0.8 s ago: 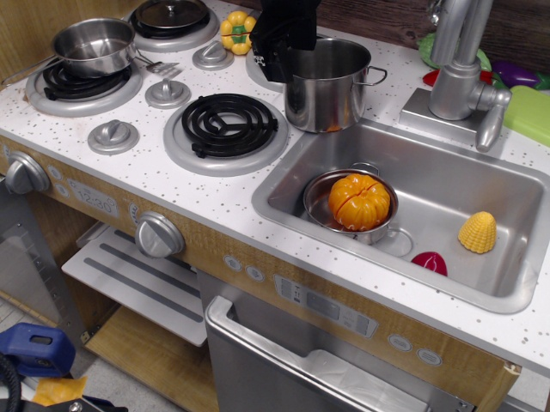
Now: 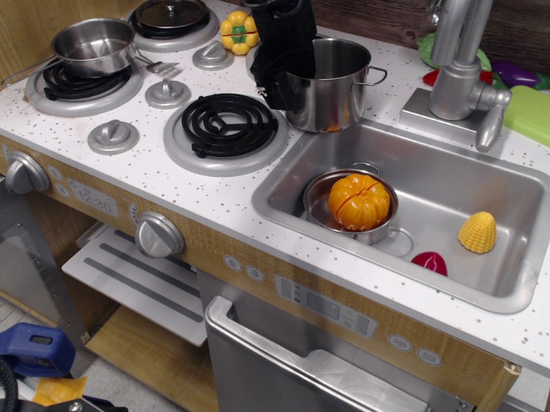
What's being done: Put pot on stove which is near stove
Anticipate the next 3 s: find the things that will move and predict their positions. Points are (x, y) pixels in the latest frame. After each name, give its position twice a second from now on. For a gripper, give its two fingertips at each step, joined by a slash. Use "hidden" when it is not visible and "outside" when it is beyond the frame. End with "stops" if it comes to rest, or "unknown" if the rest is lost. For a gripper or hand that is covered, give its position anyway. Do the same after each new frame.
tall steel pot with two handles: (326, 83) (312, 72) (299, 60) (285, 49) (259, 66) (234, 85) (229, 85)
black robot gripper: (290, 107)/(308, 81) (281, 95)/(296, 73) (272, 83)/(284, 66) (264, 71)/(271, 58) (239, 90)/(246, 78) (214, 111)/(221, 99) (209, 113)/(216, 101)

